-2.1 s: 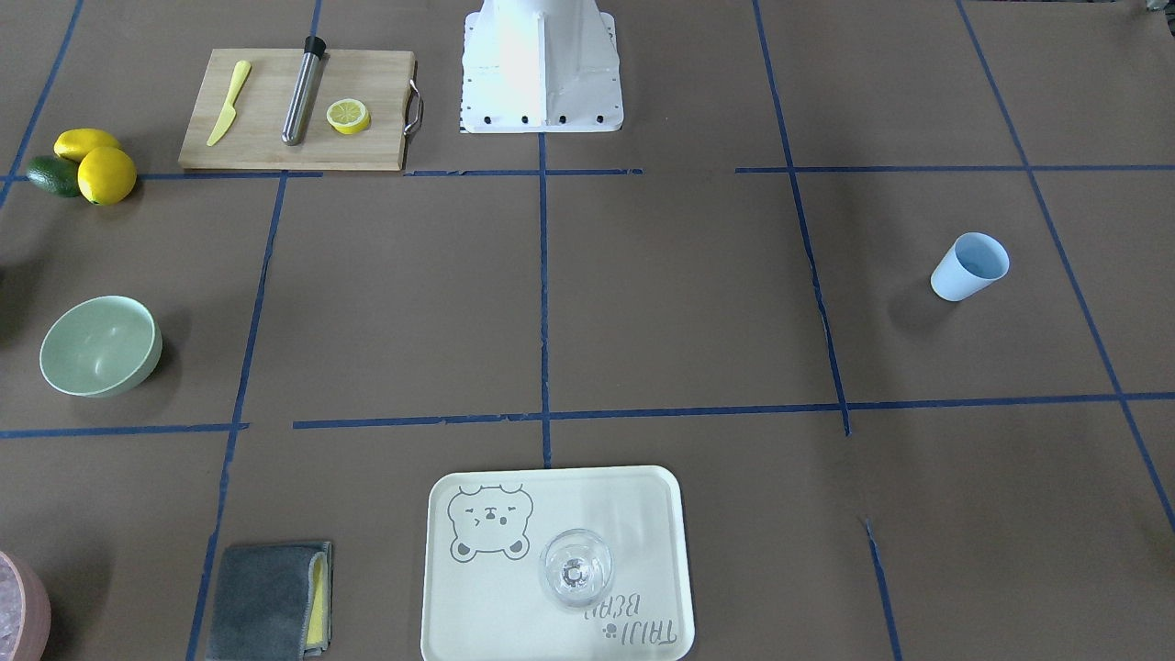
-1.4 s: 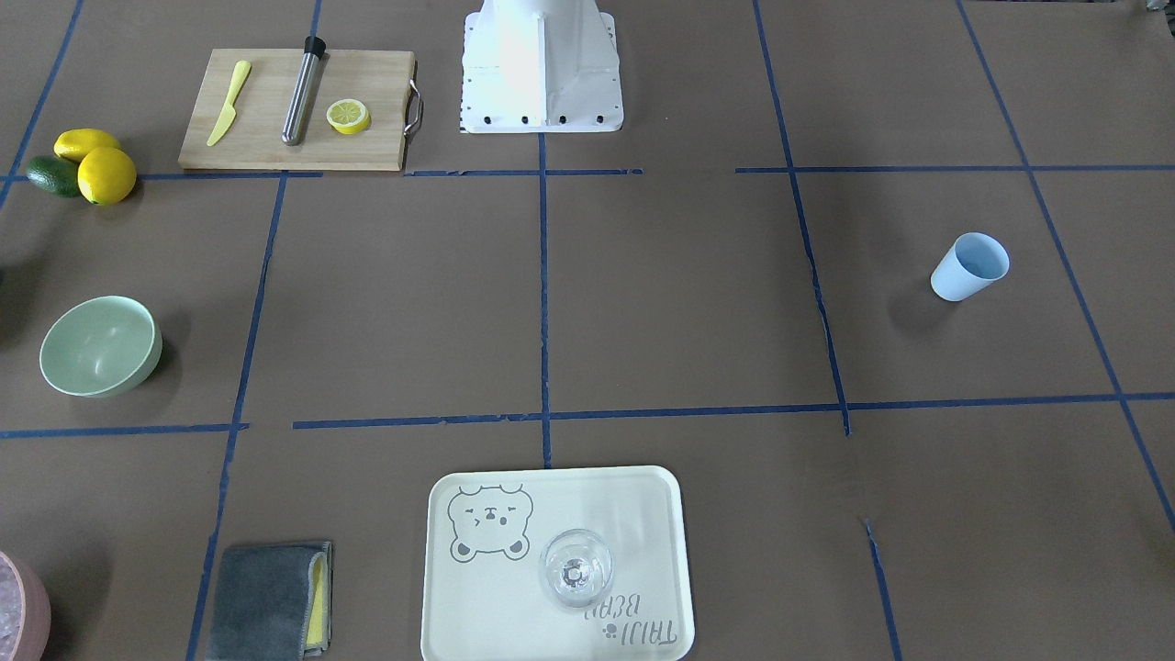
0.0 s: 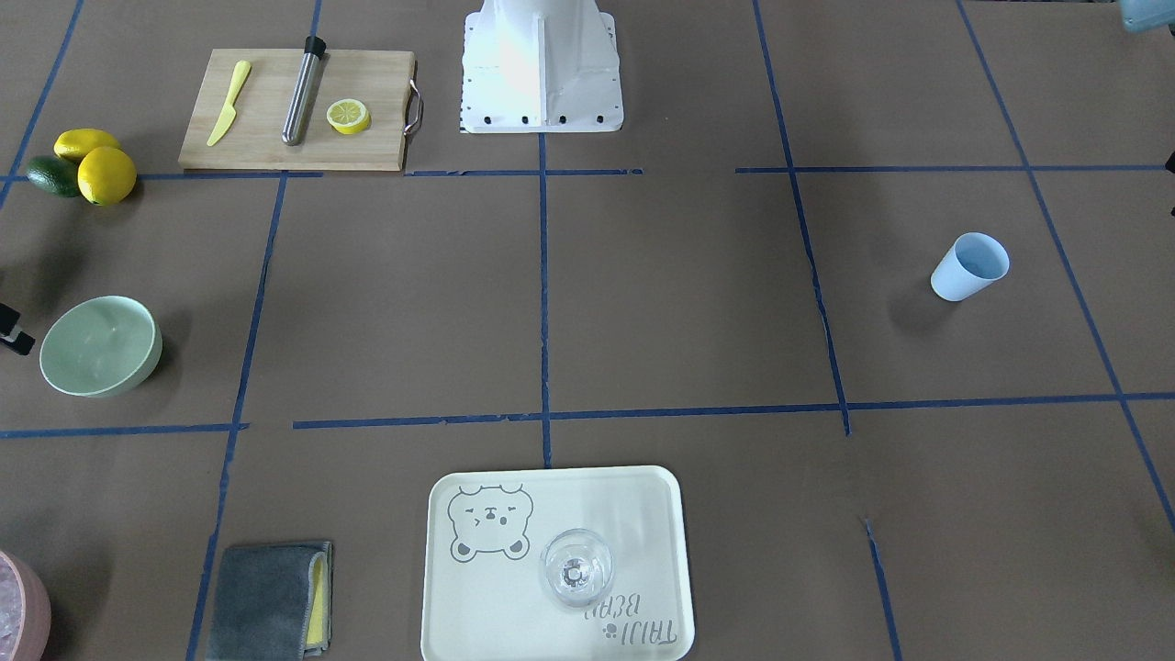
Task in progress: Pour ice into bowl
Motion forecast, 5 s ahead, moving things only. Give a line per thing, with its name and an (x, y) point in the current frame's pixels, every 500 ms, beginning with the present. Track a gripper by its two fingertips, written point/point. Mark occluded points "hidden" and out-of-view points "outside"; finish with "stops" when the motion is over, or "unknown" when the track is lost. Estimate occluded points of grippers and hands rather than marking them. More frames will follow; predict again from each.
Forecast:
green bowl: (101, 347) (101, 347) (106, 343) (136, 328) (225, 301) (313, 274) (432, 239) (509, 221) (553, 215) (566, 220) (578, 225)
robot's left gripper: outside outside/(1146, 201) outside/(1134, 200) (1149, 225)/(1069, 215) (1079, 207)/(1010, 198) (1037, 206)/(978, 204) (1010, 220)/(957, 222) (993, 246)/(939, 250) (1005, 264)/(951, 271) (978, 284)/(925, 291) (984, 288)/(937, 295)
robot's right gripper: (36, 347)/outside (88, 340)/(26, 343) (98, 341)/(58, 343) (93, 335)/(90, 336) (129, 313)/(127, 313) (268, 277)/(265, 276) (398, 236)/(395, 236) (476, 212)/(472, 211) (518, 216)/(515, 215) (531, 222)/(528, 222) (535, 223)/(532, 223)

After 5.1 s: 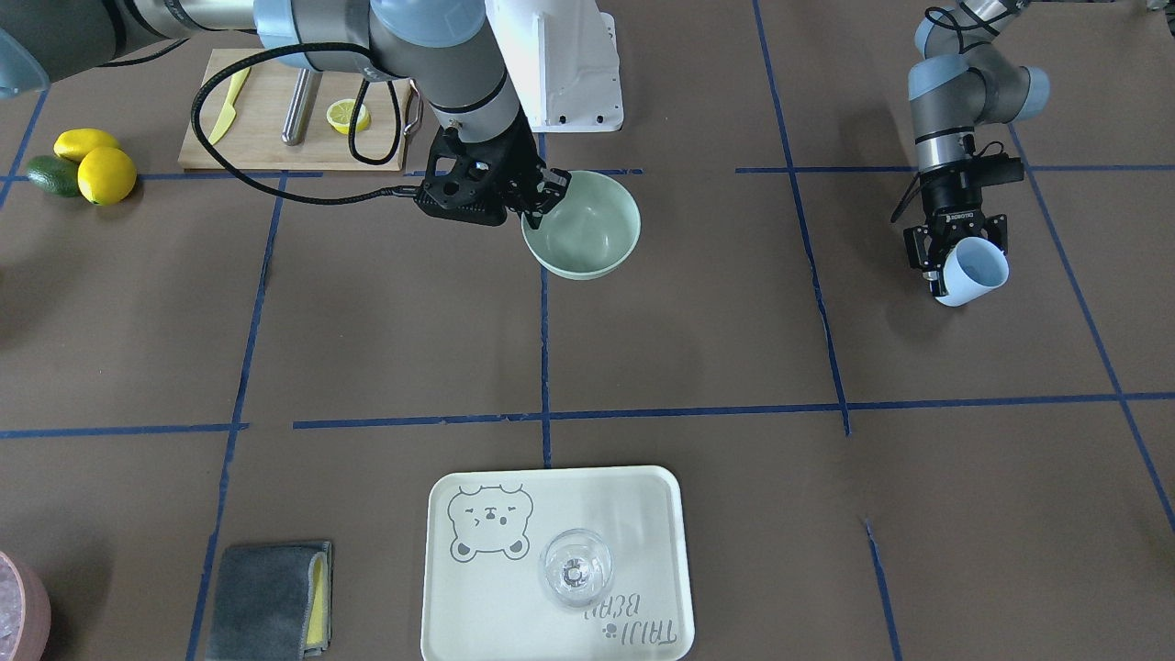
green bowl: (580, 226) (615, 241) (645, 257) (666, 277) stops
light blue cup: (967, 272) (974, 265) (982, 262) (992, 266) (939, 275) (878, 285) (822, 260) (778, 236) (773, 230) stops
robot's left gripper: (986, 289)/(941, 296) (989, 289)/(945, 294) (1008, 285)/(959, 290) (1018, 290)/(961, 295) (978, 307)/(919, 314) (898, 304)/(842, 313) (828, 269)/(777, 280) (815, 250)/(775, 270) (800, 239)/(778, 261) (791, 238)/(782, 259) (786, 234)/(787, 255)
robot's right gripper: (535, 223)/(532, 222) (561, 233)/(558, 232) (616, 266)/(613, 266) (636, 271)/(622, 269) (653, 271)/(592, 269) (549, 270)/(486, 268) (495, 273)/(432, 274) (483, 277)/(421, 277) stops

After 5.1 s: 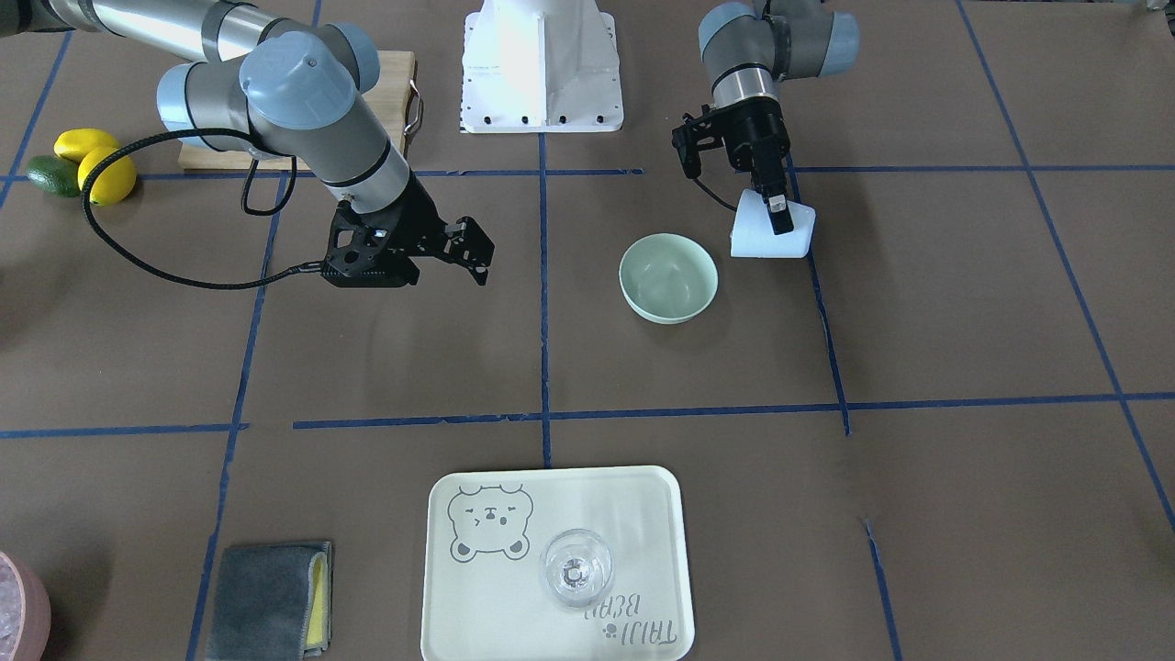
light blue cup: (771, 226) (770, 226) (768, 224) (762, 217) (771, 214) (788, 213) (862, 211) (925, 209) (960, 214) (997, 218) (989, 223)
robot's left gripper: (784, 233)/(787, 254) (780, 232)/(788, 253) (779, 232)/(788, 253) (776, 225)/(781, 245) (765, 223)/(765, 236) (808, 232)/(789, 240) (899, 236)/(858, 241) (987, 229)/(934, 236) (1014, 243)/(957, 245) (1017, 247)/(962, 244) (1008, 250)/(955, 247)
robot's right gripper: (482, 279)/(420, 279) (482, 280)/(419, 280) (483, 280)/(421, 279) (485, 278)/(423, 278) (489, 277)/(426, 277) (497, 273)/(434, 274) (515, 261)/(452, 264) (531, 251)/(469, 255) (556, 252)/(496, 254) (577, 252)/(516, 255) (634, 276)/(571, 279)

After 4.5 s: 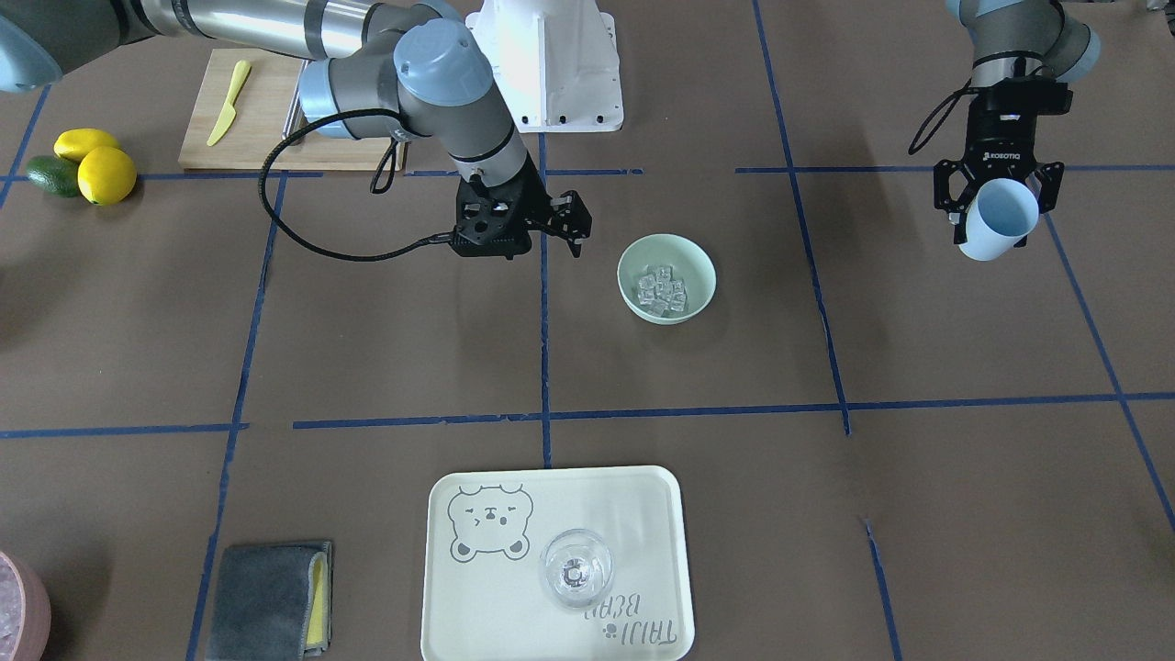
green bowl: (668, 279) (668, 279) (668, 279) (665, 279) (661, 278) (639, 276) (546, 271) (488, 276) (403, 275) (296, 270) (223, 274)
light blue cup: (999, 219) (989, 223) (986, 225) (985, 237) (985, 252) (983, 266) (975, 275) (967, 280) stops
ice cubes: (659, 290) (659, 290) (659, 290) (657, 290) (654, 289) (635, 288) (546, 284) (490, 289) (410, 287) (311, 280) (242, 283)
robot's left gripper: (1017, 247)/(962, 244) (1007, 251)/(955, 247) (1001, 255)/(951, 251) (998, 255)/(948, 252) (989, 271)/(942, 268) (997, 293)/(953, 294) (991, 301)/(946, 303) (992, 293)/(932, 296) (1015, 268)/(952, 270) (1042, 248)/(970, 247) (1069, 247)/(989, 245)
robot's right gripper: (579, 253)/(518, 256) (636, 277)/(573, 280) (652, 282)/(595, 286) (637, 284)/(613, 285) (631, 288)/(628, 288) (597, 283)/(593, 283) (500, 279)/(497, 279) (440, 287)/(437, 287) (387, 283)/(384, 284) (270, 279)/(267, 279) (108, 279)/(105, 280)

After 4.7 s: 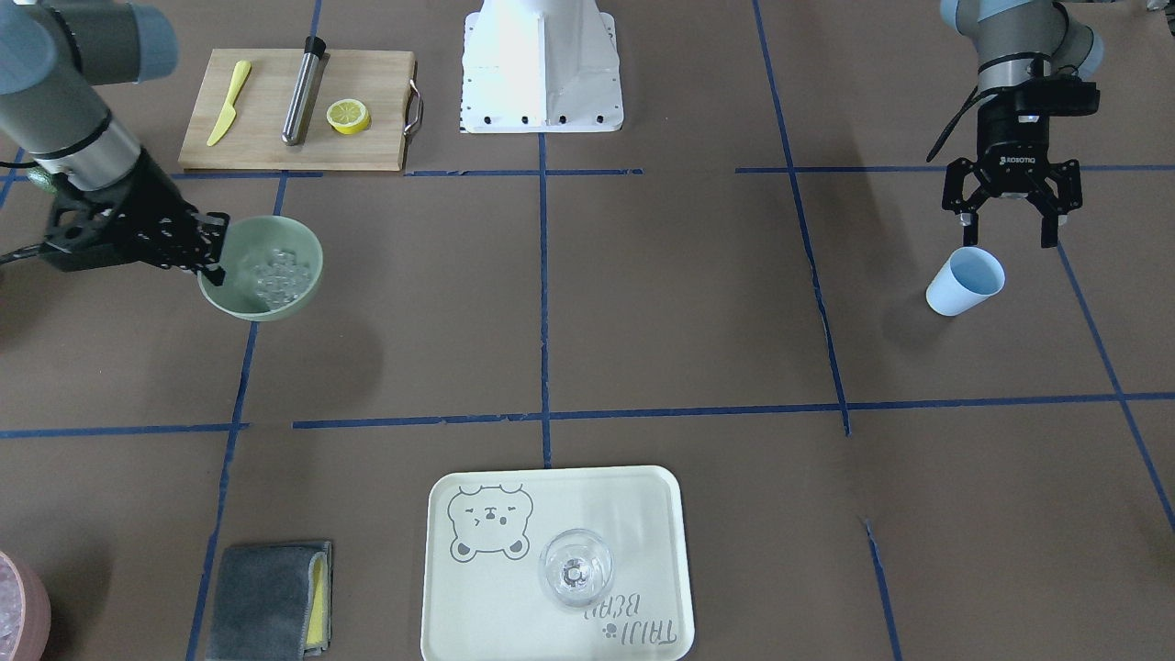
green bowl: (261, 268) (204, 277) (148, 287) (117, 293) stops
ice cubes: (279, 277) (223, 286) (168, 295) (137, 300) stops
robot's left gripper: (1050, 247)/(975, 246) (1081, 247)/(997, 245) (1123, 249)/(1034, 244) (1157, 247)/(1067, 240) outside/(1123, 241) outside outside outside stops
robot's right gripper: (208, 279)/(205, 280) (88, 286)/(85, 286) (89, 302)/(81, 304) (68, 297)/(16, 309) outside outside outside outside outside stops

